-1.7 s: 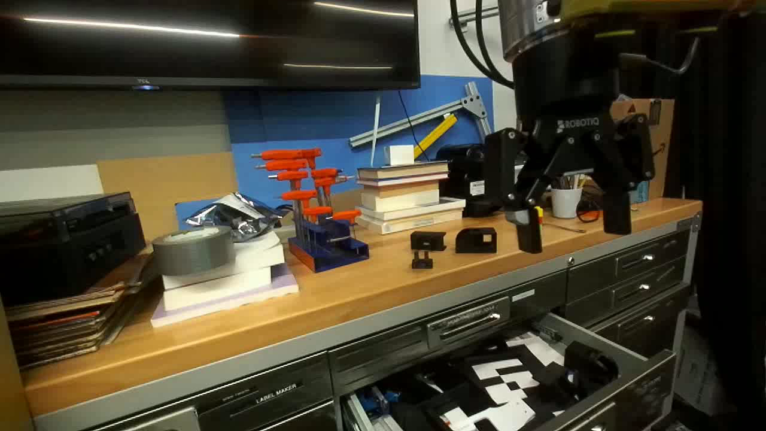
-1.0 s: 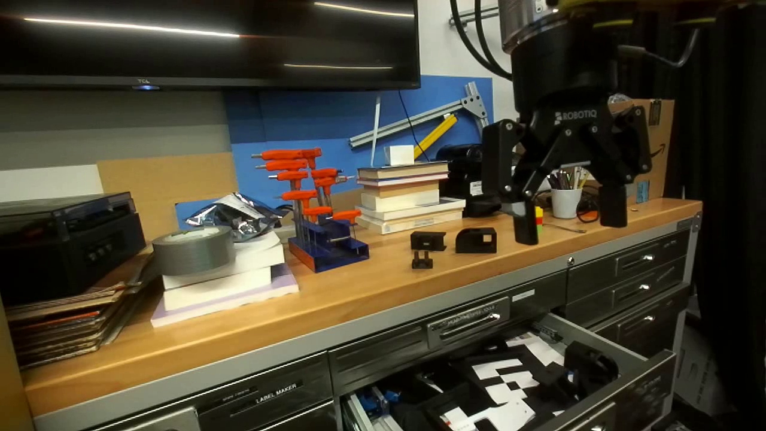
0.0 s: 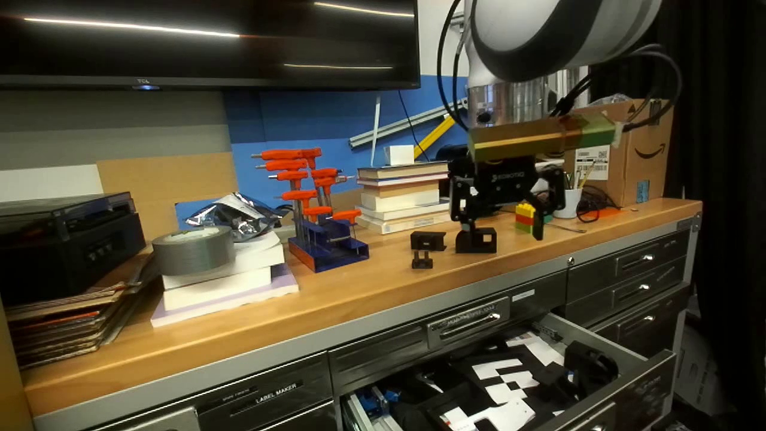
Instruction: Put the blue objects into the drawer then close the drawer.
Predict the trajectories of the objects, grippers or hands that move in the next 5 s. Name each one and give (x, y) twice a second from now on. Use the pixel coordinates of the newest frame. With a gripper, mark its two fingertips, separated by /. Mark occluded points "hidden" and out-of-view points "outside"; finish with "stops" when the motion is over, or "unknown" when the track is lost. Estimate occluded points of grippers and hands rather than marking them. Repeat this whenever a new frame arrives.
small black clip: (421, 260) (421, 260) (421, 260) (421, 260) (421, 260) (420, 261) (421, 267) (441, 298) (468, 337) (496, 378) (510, 410)
gripper: (534, 237)/(475, 244) (474, 243)/(425, 244) (450, 253)/(405, 254) (439, 261)/(396, 262) (438, 265)/(398, 267) (429, 265)/(409, 267) (431, 270)/(409, 272) (448, 295)/(423, 299) (490, 361)/(461, 365) (534, 419)/(504, 421) (521, 405)/(494, 403)

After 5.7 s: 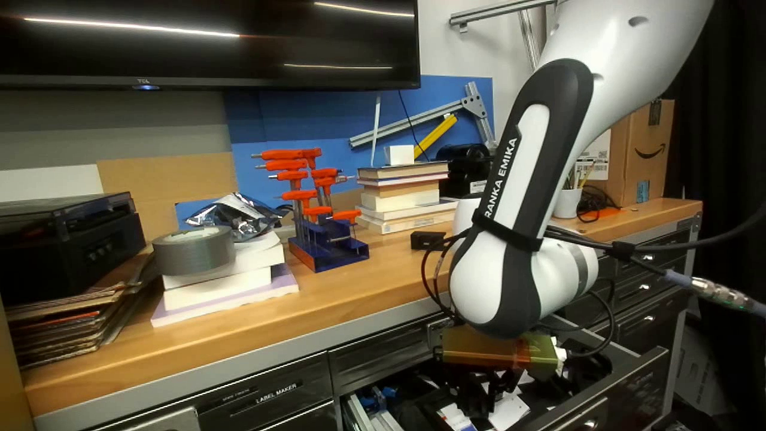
gripper: (488, 407)/(460, 405) (499, 403)/(446, 398) (512, 340)/(459, 341) (514, 258)/(462, 261) (520, 232)/(474, 239) (516, 229)/(484, 241) (484, 221)/(469, 237) (484, 225)/(489, 244) (487, 218)/(497, 238) (483, 229)/(489, 247) (480, 240)/(483, 253)

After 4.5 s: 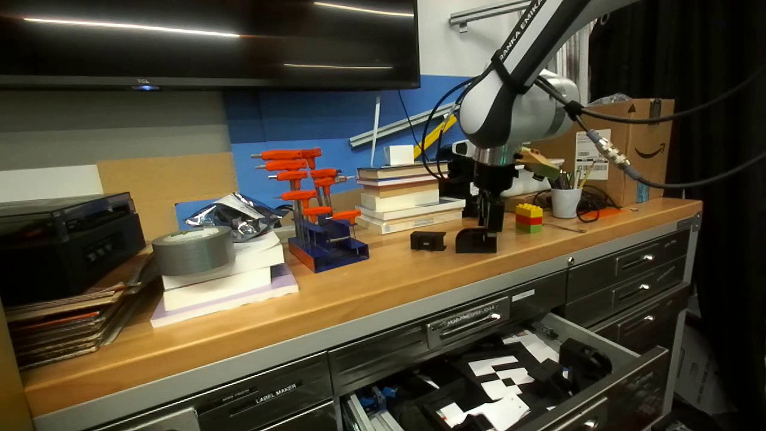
black rounded bracket: (476, 241) (470, 240) (464, 240) (460, 240) (461, 240) (477, 258) (520, 310) (554, 355) (546, 368) (538, 382) (534, 394)
gripper: (483, 227)/(490, 246) (480, 241)/(484, 254) (475, 242)/(476, 248) (470, 246)/(468, 251) (471, 238)/(465, 243) (495, 264)/(480, 272) (547, 328)/(523, 338) (571, 362)/(542, 367) (570, 383)/(541, 386) (546, 383)/(519, 386) (535, 401)/(509, 404)

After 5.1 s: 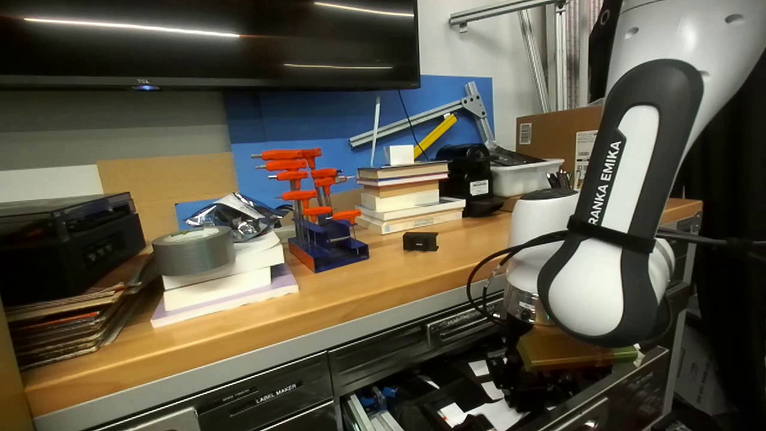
black rounded bracket: (533, 396) (544, 401) (562, 409) stops
gray metal drawer: (510, 381) (518, 384) (528, 388) stops
gripper: (536, 401)/(509, 404) (551, 403)/(526, 408) (578, 417)/(554, 424) (582, 396)/(536, 408) (555, 323)/(510, 334) (527, 252)/(482, 258) (494, 234)/(449, 239) (468, 225)/(425, 227) (452, 224)/(413, 225) (452, 231)/(414, 233) (444, 224)/(407, 224)

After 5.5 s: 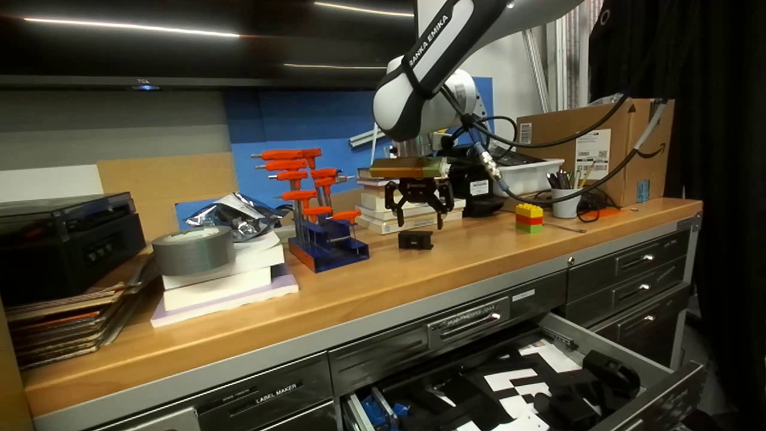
black rectangular bracket: (415, 241) (415, 241) (415, 241) (416, 241) (426, 236) (445, 240) (480, 277) (518, 313) (544, 338) (538, 355) (519, 368)
gripper: (440, 227)/(404, 226) (436, 237)/(400, 234) (433, 240)/(399, 238) (432, 242)/(401, 240) (444, 236)/(411, 238) (461, 224)/(422, 227) (494, 257)/(446, 260) (545, 321)/(493, 325) (572, 338)/(523, 339) (558, 357)/(514, 359) (530, 364)/(491, 370)

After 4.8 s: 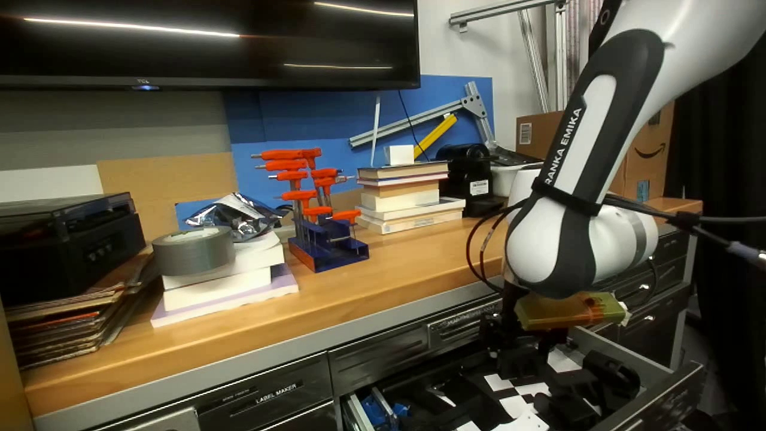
black rectangular bracket: (521, 364) (516, 374) (511, 384) (511, 384) (511, 384) (511, 384) (511, 384) hidden hidden hidden hidden
gray metal drawer: (533, 390) (533, 390) (533, 390) (533, 390) (533, 390) (533, 390) (533, 390) (533, 390) (533, 390) (523, 386) (510, 381)
gripper: (538, 362)/(498, 367) (527, 371)/(486, 378) (534, 385)/(488, 392) (542, 371)/(490, 379) (563, 379)/(501, 384) (590, 427)/(517, 414) outside/(492, 405) outside outside outside outside/(489, 417)

